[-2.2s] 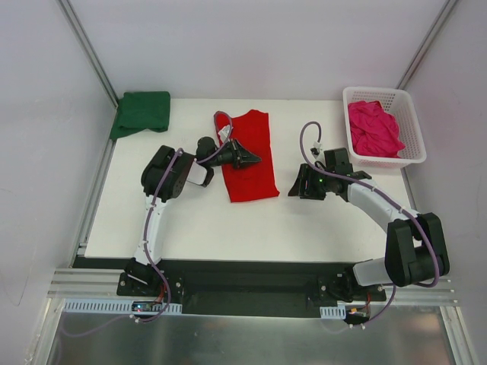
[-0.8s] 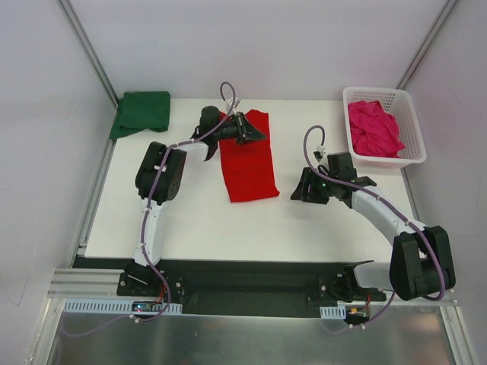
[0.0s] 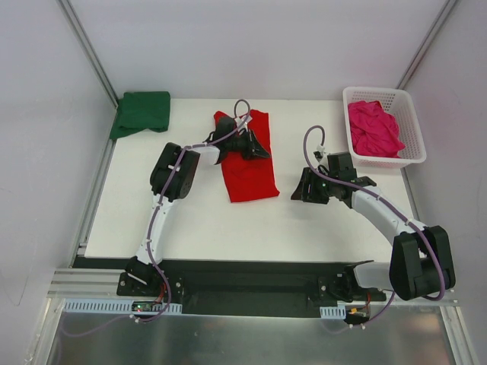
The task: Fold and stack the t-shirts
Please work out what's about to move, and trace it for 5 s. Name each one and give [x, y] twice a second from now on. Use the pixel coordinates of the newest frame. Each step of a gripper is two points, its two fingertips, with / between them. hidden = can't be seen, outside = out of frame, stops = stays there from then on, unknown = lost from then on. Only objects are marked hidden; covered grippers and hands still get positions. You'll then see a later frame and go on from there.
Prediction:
red t-shirt: [247, 156] [248, 155] [248, 155] [248, 155] [248, 155] [248, 155] [248, 155] [248, 155] [248, 158] [248, 168] [244, 187]
robot's left gripper: [270, 155]/[271, 155] [273, 149]/[273, 149] [260, 152]/[262, 152] [225, 198]/[239, 197] [219, 197]/[236, 196] [223, 194]/[239, 192] [227, 196]/[236, 195] [230, 195]/[239, 193] [235, 196]/[236, 196] [233, 207]/[233, 207] [223, 229]/[223, 229]
robot's right gripper: [292, 197]/[303, 199] [292, 200]/[304, 202] [291, 200]/[303, 202] [286, 198]/[299, 200] [277, 193]/[290, 196] [273, 190]/[286, 192] [271, 187]/[279, 188] [271, 192]/[277, 193] [273, 197]/[274, 197] [273, 209]/[273, 209] [268, 234]/[268, 234]

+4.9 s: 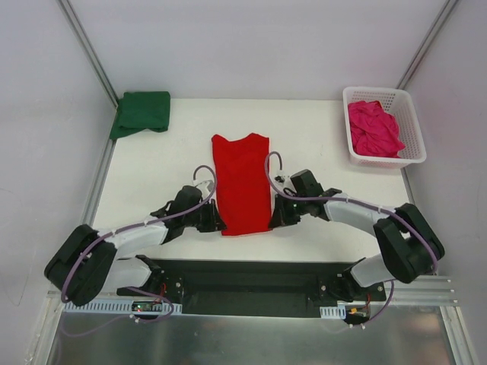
red t-shirt: [243, 185] [247, 193] [247, 185] [248, 176] [248, 173] [248, 171] [247, 170] [247, 167] stops
robot's left gripper: [225, 226]/[226, 226] [220, 231]/[221, 231] [224, 209]/[224, 209] [228, 191]/[229, 191] [225, 169]/[225, 169] [229, 156]/[230, 156] [236, 152]/[237, 152] [228, 151]/[236, 150] [214, 128]/[236, 127] [244, 146]/[258, 148] [235, 146]/[253, 150]
robot's right gripper: [269, 226]/[269, 226] [268, 237]/[268, 237] [269, 222]/[269, 222] [269, 198]/[270, 198] [271, 177]/[272, 177] [272, 168]/[272, 168] [274, 163]/[274, 163] [271, 159]/[279, 160] [283, 150]/[295, 151] [297, 167]/[310, 168] [297, 173]/[311, 174]

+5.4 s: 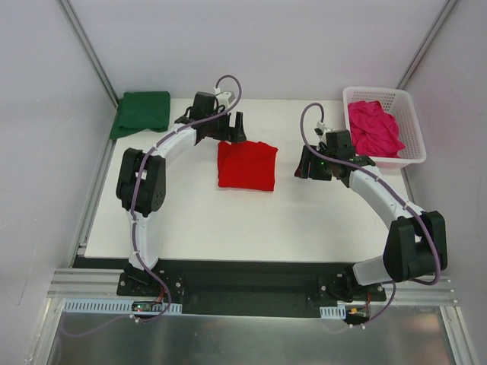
robot's left gripper: [228, 135]/[246, 139] [233, 139]/[241, 141] [237, 140]/[238, 141] [232, 137]/[233, 138] [230, 134]/[231, 134] [229, 136]/[230, 136] [229, 138]/[229, 138] [228, 138]/[229, 138] [227, 137]/[228, 138] [219, 140]/[220, 140] [204, 136]/[226, 139]
robot's right gripper: [296, 174]/[309, 175] [296, 174]/[309, 176] [296, 175]/[309, 176] [295, 177]/[308, 178] [293, 178]/[306, 179] [289, 176]/[289, 176] [272, 175]/[272, 175] [266, 169]/[266, 169] [262, 175]/[262, 175] [259, 175]/[259, 175] [257, 176]/[263, 176]

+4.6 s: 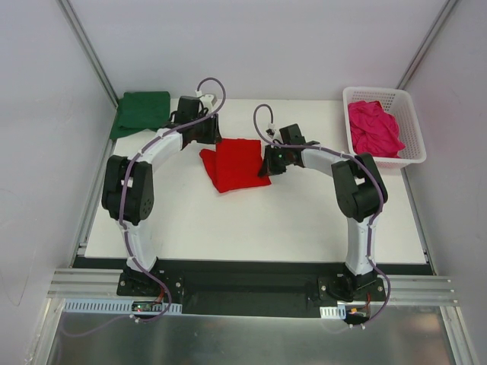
robot's left gripper: [215, 138]/[221, 139] [202, 130]/[224, 133] [235, 125]/[249, 127] [254, 146]/[261, 141] [252, 160]/[259, 154] [249, 138]/[260, 131] [201, 144]/[212, 132] [192, 155]/[200, 142] [193, 173]/[209, 164] [199, 175]/[217, 169] [204, 165]/[218, 158]
robot's right gripper: [259, 175]/[259, 175] [261, 176]/[269, 176] [278, 164]/[289, 163] [288, 177]/[300, 177] [289, 177]/[301, 177] [290, 181]/[302, 181] [287, 182]/[299, 181] stops

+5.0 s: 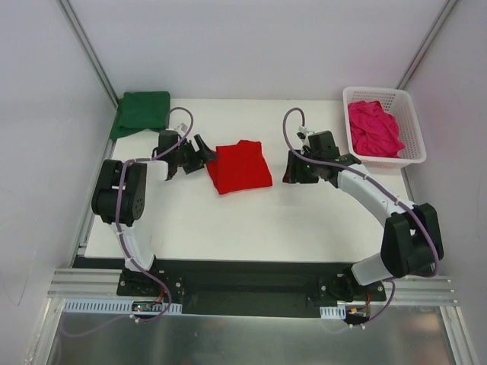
red t-shirt: [238, 167] [239, 167] [240, 168] [240, 168] [244, 168] [248, 169] [250, 170] [251, 171] [252, 172] [253, 164] [249, 139]
robot's left gripper: [204, 165]/[218, 158] [214, 167]/[224, 159] [216, 168]/[225, 160] [217, 168]/[226, 160] [220, 168]/[229, 161] [230, 170]/[238, 163] [241, 171]/[247, 166] [244, 171]/[244, 171] [245, 171]/[246, 170] [247, 162]/[249, 162] [249, 126]/[250, 125]
robot's right gripper: [284, 180]/[296, 180] [290, 171]/[292, 171] [289, 170]/[289, 170] [283, 166]/[283, 166] [273, 167]/[273, 167] [267, 170]/[267, 170] [266, 170]/[266, 170] [265, 171]/[267, 170] [281, 178]/[304, 176] [306, 168]/[332, 171] [305, 184]/[330, 187]

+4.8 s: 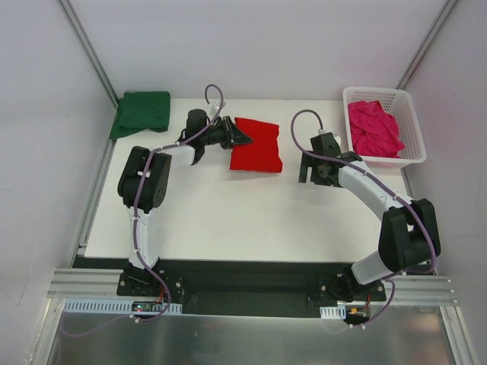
red t-shirt: [255, 146] [239, 129] [222, 112] [205, 96] [177, 86] [148, 79] [131, 75] [136, 92] [140, 100] [141, 105] [141, 109]
robot's left gripper: [251, 140]/[252, 139] [235, 124]/[236, 123] [224, 103]/[225, 103] [201, 89]/[202, 89] [171, 76]/[172, 74] [144, 75]/[146, 73] [123, 68]/[125, 67] [134, 95]/[135, 93] [134, 98]/[134, 96] [135, 105]/[136, 103] [137, 119]/[139, 102]
robot's right gripper: [306, 180]/[332, 183] [303, 184]/[328, 188] [300, 188]/[325, 191] [299, 191]/[324, 194] [299, 195]/[323, 197] [297, 195]/[321, 197] [295, 193]/[319, 195] [296, 190]/[320, 192] stops

